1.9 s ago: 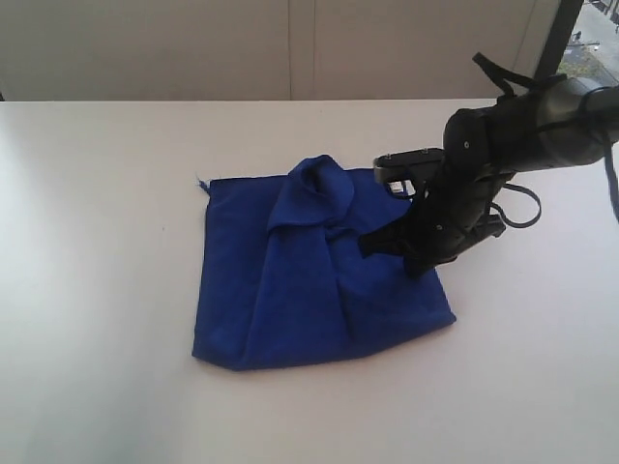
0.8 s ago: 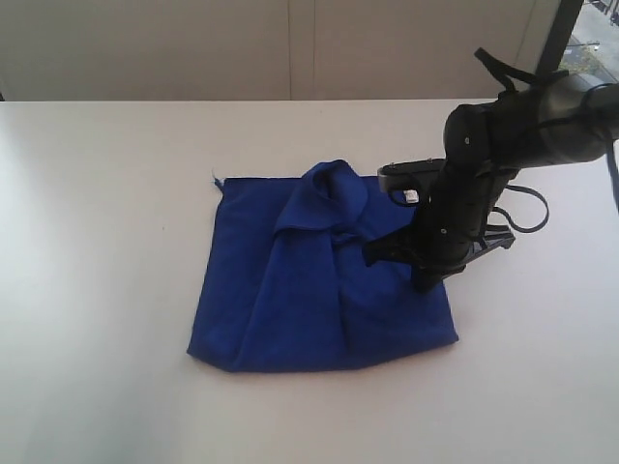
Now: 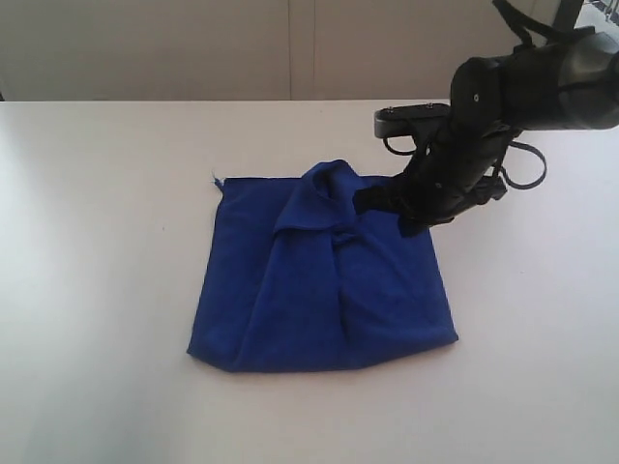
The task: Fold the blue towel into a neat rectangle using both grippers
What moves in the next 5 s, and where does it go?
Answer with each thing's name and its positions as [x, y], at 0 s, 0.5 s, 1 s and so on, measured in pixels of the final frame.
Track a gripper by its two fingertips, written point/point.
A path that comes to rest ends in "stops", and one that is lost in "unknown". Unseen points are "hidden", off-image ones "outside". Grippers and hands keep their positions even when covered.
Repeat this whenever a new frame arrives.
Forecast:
robot's left gripper: outside outside outside outside outside outside outside [95, 276]/[99, 276] [270, 206]/[273, 206] [300, 197]/[335, 200] [316, 207]/[354, 214]
robot's right gripper: [402, 231]/[402, 231] [366, 213]/[366, 213] [329, 224]/[329, 224] [310, 228]/[310, 228] [360, 180]/[360, 180] [362, 197]/[363, 197] [403, 212]/[403, 212] [403, 207]/[403, 207] [403, 206]/[403, 206] [435, 199]/[436, 199] [436, 199]/[436, 199]

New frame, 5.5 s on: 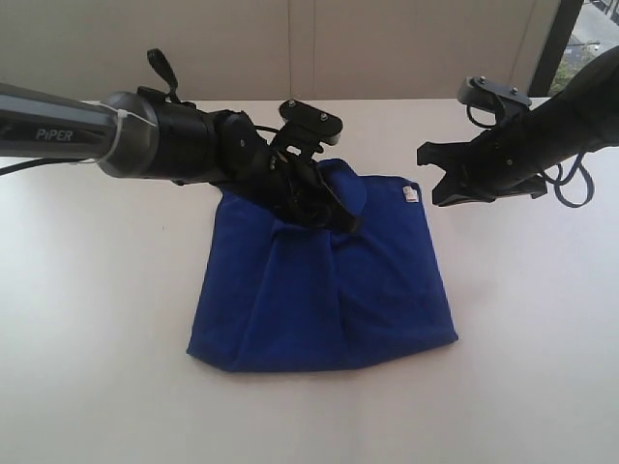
blue towel: [318, 274] [318, 274] [318, 275] [318, 275] [318, 275] [312, 280] [301, 293] stops
robot's left gripper: [327, 210]/[339, 214] [274, 218]/[277, 220] [232, 218]/[236, 219] stops
robot's right gripper: [436, 199]/[436, 199] [425, 200]/[425, 200] [387, 183]/[387, 183] [351, 198]/[351, 198] [334, 189]/[334, 189] [343, 217]/[343, 217] [294, 247]/[294, 247] [312, 203]/[312, 203] [319, 220]/[341, 219] [313, 223]/[317, 223] [320, 187]/[321, 187]

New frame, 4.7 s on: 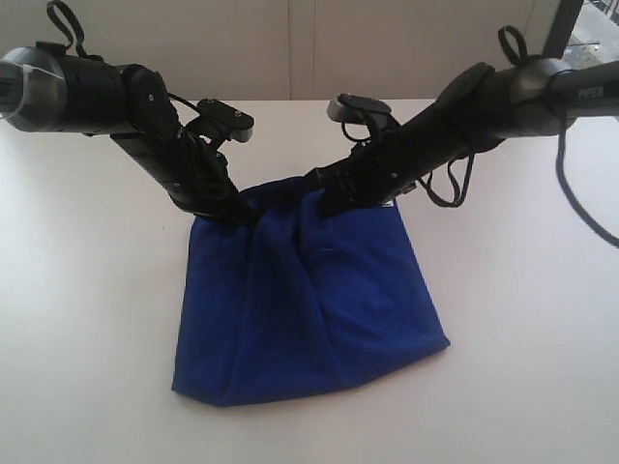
robot's right gripper: [318, 211]/[319, 211] [317, 211]/[318, 211] [290, 250]/[308, 247] [332, 240]/[352, 235] [326, 260]/[348, 255] [341, 244]/[364, 236] [311, 276]/[335, 266] [297, 262]/[321, 251] [305, 277]/[328, 264] [327, 276]/[335, 270] [343, 260]/[344, 259]

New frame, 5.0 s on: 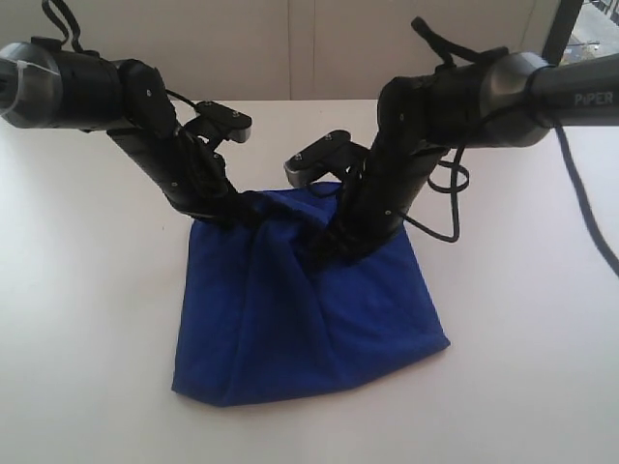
blue towel: [300, 295] [300, 285] [306, 276] [314, 286] [322, 297] [336, 331] [296, 334] [285, 321] [321, 313] [303, 320] [298, 324]
robot's left gripper: [230, 223]/[233, 224] [243, 215]/[246, 217] [202, 231]/[206, 234] [176, 258]/[180, 261] [141, 313]/[145, 318] [120, 420]/[124, 428] [43, 318]/[48, 322] [23, 245]/[29, 250] [52, 299]/[57, 304] [43, 269]/[48, 274] [61, 255]/[67, 259]
robot's right gripper: [343, 260]/[344, 259] [380, 196]/[382, 195] [447, 146]/[449, 145] [503, 133]/[504, 131] [567, 209]/[569, 207] [593, 252]/[594, 249] [540, 286]/[541, 284] [563, 256]/[565, 254] outside [567, 267]/[569, 264] [556, 247]/[557, 245]

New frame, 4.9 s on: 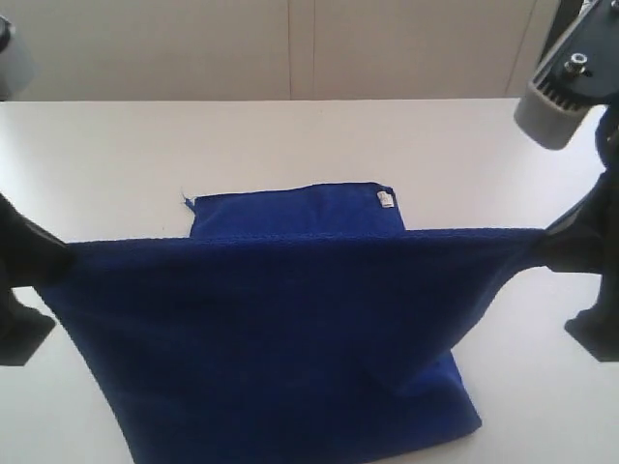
blue towel: [288, 326] [339, 317] [318, 322] [316, 312] [317, 298] [316, 283] [308, 266] [301, 253] [303, 255] [302, 261] [302, 269]
robot's left gripper: [48, 250]/[55, 255] [84, 261]/[90, 265] [68, 254]/[74, 258] [92, 209]/[98, 213] [115, 172]/[121, 174] [120, 155]/[126, 157] [146, 129]/[151, 131] [146, 120]/[151, 121] [161, 121]/[166, 123] [162, 125]/[166, 126] [169, 142]/[173, 143]
robot's right gripper: [550, 250]/[551, 247] [614, 221]/[615, 219] [568, 226]/[570, 224] [534, 180]/[536, 178] [496, 148]/[498, 147] [469, 136]/[470, 135] [471, 121]/[473, 119] [439, 108]/[441, 106] [432, 114]/[433, 113] [420, 125]/[422, 124] [409, 139]/[410, 138]

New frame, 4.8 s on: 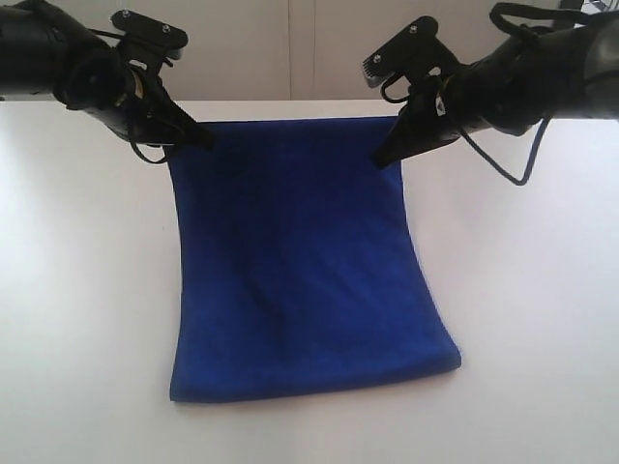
blue towel: [301, 264] [305, 276] [305, 274] [307, 270] [306, 274] [303, 281] stops
robot's left gripper: [162, 131]/[166, 132] [172, 155]/[176, 156] [186, 157]/[190, 158] [188, 158]/[192, 159] [174, 165]/[189, 169] [155, 162]/[191, 174] [117, 138]/[175, 155] [114, 192]/[118, 192] [182, 230]/[186, 230] [206, 273]/[209, 273] [203, 281]/[206, 281]
robot's right gripper: [412, 128]/[414, 128] [402, 154]/[403, 153] [408, 150]/[409, 149] [404, 143]/[406, 143] [410, 155]/[418, 149] [414, 179]/[437, 165] [441, 176]/[467, 163] [479, 190]/[480, 190] [447, 271]/[447, 271] [437, 264]/[438, 264] [437, 266]/[437, 266]

